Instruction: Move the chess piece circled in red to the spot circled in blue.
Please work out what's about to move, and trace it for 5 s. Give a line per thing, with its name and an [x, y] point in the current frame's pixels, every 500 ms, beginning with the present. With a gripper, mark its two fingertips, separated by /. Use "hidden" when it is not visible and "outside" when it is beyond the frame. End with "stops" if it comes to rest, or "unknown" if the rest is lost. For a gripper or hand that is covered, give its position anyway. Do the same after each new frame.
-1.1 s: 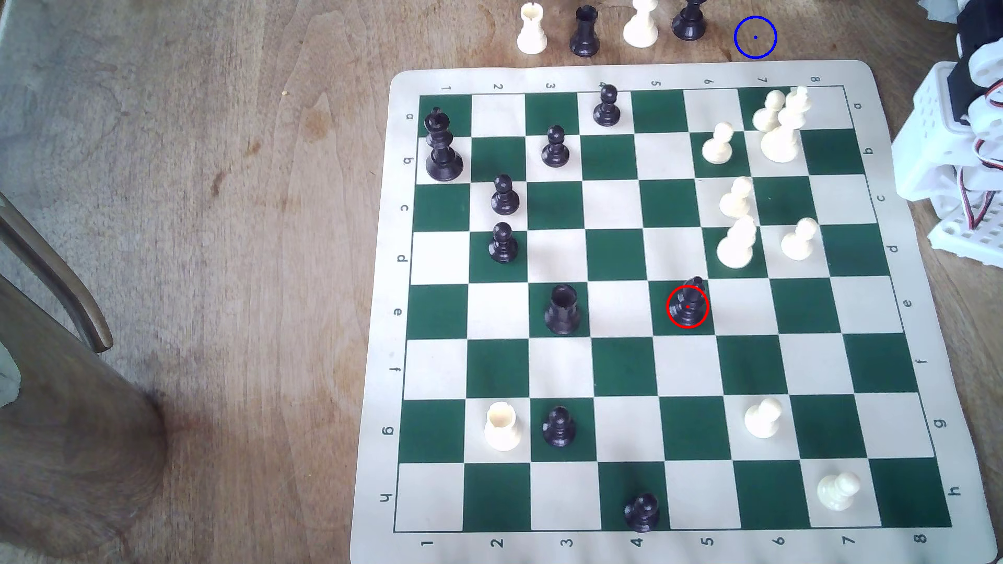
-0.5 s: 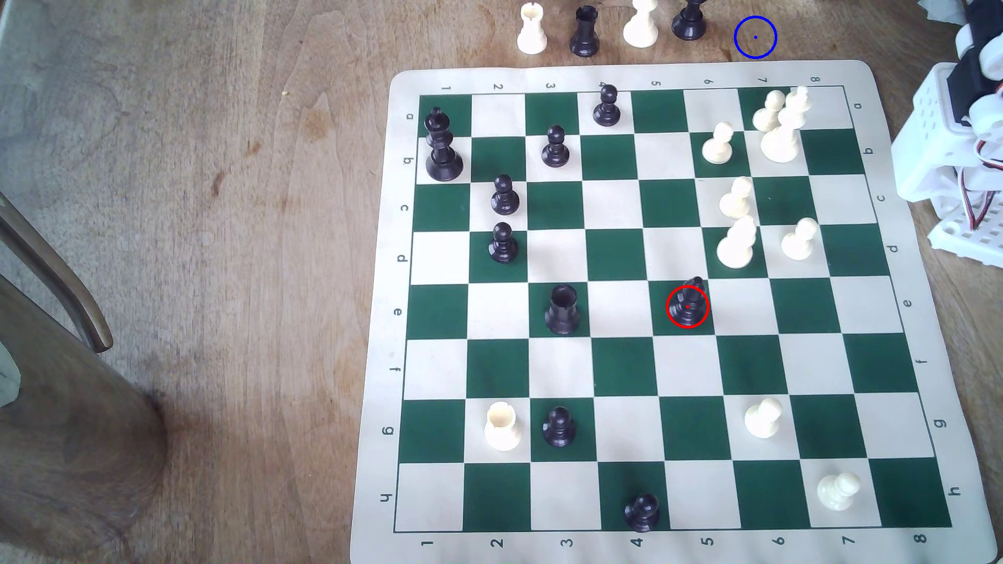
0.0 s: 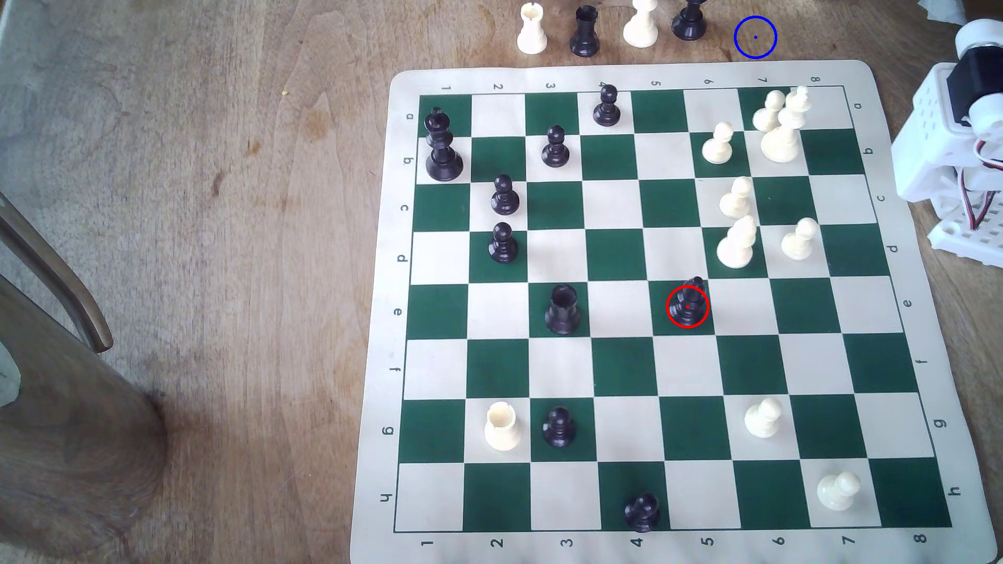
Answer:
black chess bishop: [690, 302] [690, 302] [690, 302] [690, 302] [690, 302] hidden hidden [690, 302] [694, 297] [694, 231] [717, 86]
gripper: outside outside outside [717, 195]/[717, 193] [722, 249]/[720, 209] [693, 292]/[693, 253] [687, 311]/[687, 279] [692, 318]/[691, 289] [697, 323]/[697, 307] [689, 255]/[690, 240] [710, 71]/[715, 59]

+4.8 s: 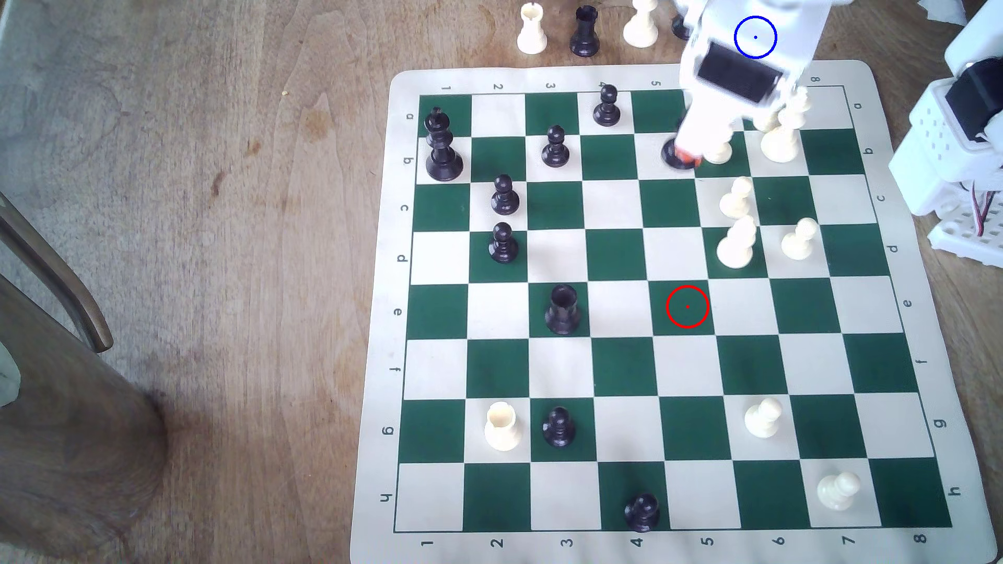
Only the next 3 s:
black chess bishop: [685, 144] [765, 0] [762, 3] [758, 10] [753, 21] [752, 26] [751, 32]
gripper: [695, 159]/[697, 146] outside outside [748, 21]/[757, 15] [747, 29]/[757, 23] [742, 37]/[751, 30] [742, 38]/[763, 23]

